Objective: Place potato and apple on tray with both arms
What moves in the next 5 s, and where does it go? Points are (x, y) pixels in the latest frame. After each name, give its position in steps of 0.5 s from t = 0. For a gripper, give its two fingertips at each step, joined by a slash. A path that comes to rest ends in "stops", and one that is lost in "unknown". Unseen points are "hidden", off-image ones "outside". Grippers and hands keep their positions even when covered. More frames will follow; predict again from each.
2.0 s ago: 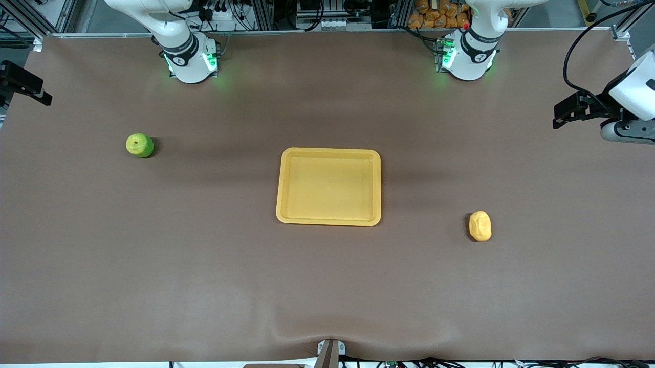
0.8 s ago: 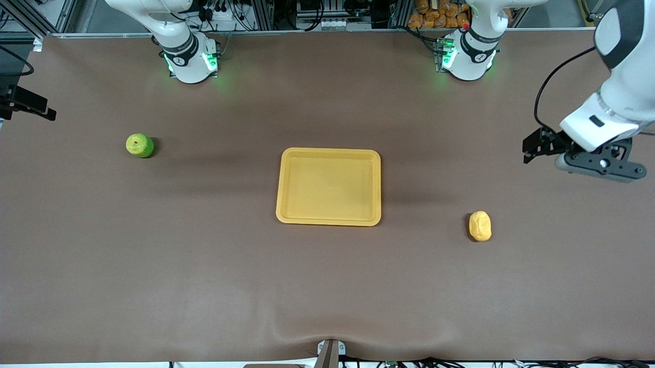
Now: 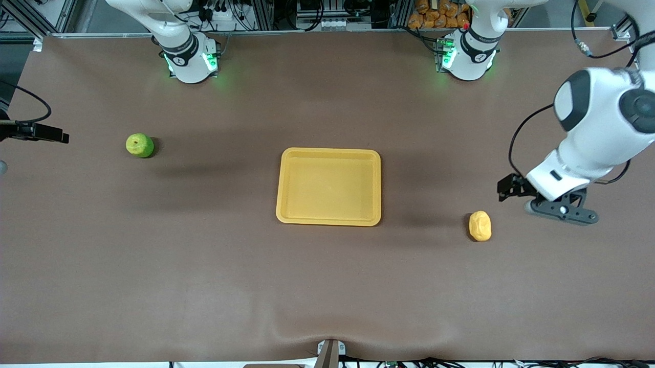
yellow potato: (480, 226) (480, 226) (480, 226) (480, 226) (480, 226) (480, 227) (477, 226) (471, 221) hidden hidden (361, 180)
robot's left gripper: (503, 202)/(540, 209) (486, 208)/(518, 212) (475, 212)/(505, 216) (468, 220)/(496, 224) (468, 225)/(496, 228) (471, 229)/(489, 230) (470, 231)/(486, 232) (463, 221)/(480, 222) (429, 200)/(447, 199) (375, 187)/(392, 184) (353, 182)/(368, 179)
robot's right gripper: (29, 136)/(66, 138) (50, 141)/(84, 144) (72, 148)/(103, 151) (91, 149)/(118, 153) (104, 152)/(130, 155) (116, 151)/(140, 154) (121, 147)/(145, 151) (125, 146)/(147, 149) (128, 146)/(148, 149) (123, 148)/(144, 149) (131, 148)/(153, 150)

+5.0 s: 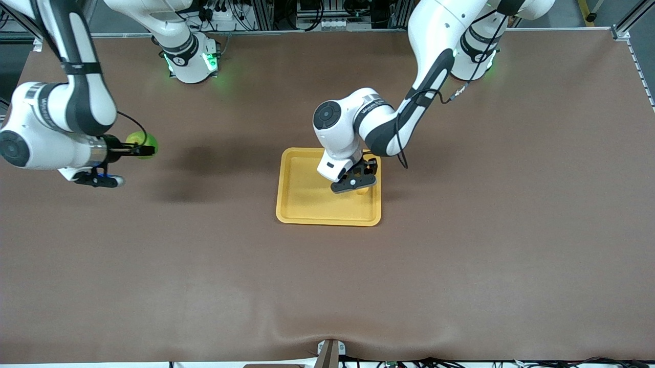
green apple: (141, 145) (166, 147) (188, 149) (220, 153) (250, 158) (278, 166) (299, 173) (302, 178) stops
robot's left gripper: (352, 182)/(368, 179) (357, 187)/(371, 182) (352, 188)/(376, 181) (348, 194)/(374, 186) (368, 209)/(397, 203) (408, 217)/(440, 213) (445, 217)/(479, 216) (463, 200)/(498, 199) (479, 171)/(516, 171) (509, 162)/(549, 160) (534, 142)/(574, 139)
robot's right gripper: (130, 147)/(152, 149) (154, 149)/(176, 153) (177, 151)/(199, 157) (204, 154)/(225, 161) (242, 155)/(262, 165) (275, 163)/(293, 176) (291, 172)/(308, 185) (291, 172)/(310, 187) (272, 165)/(294, 183) (234, 156)/(258, 178) (184, 155)/(210, 175)

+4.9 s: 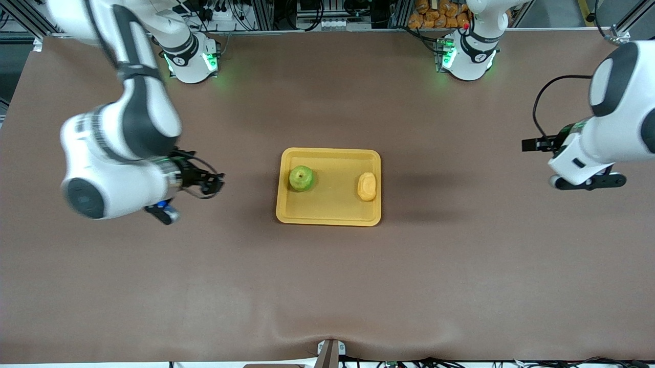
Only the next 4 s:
robot's left gripper: (531, 147)/(571, 143) (538, 131)/(578, 128) (546, 137)/(588, 138) (560, 132)/(605, 138) (547, 129)/(592, 135) (548, 124)/(592, 129) (534, 119)/(578, 125) (541, 124)/(585, 131) (540, 128)/(585, 135)
robot's right gripper: (194, 154)/(221, 175) (141, 160)/(169, 176) (100, 165)/(129, 172) (53, 140)/(90, 145) (19, 112)/(58, 119) (12, 106)/(52, 111) (1, 109)/(45, 115) stops

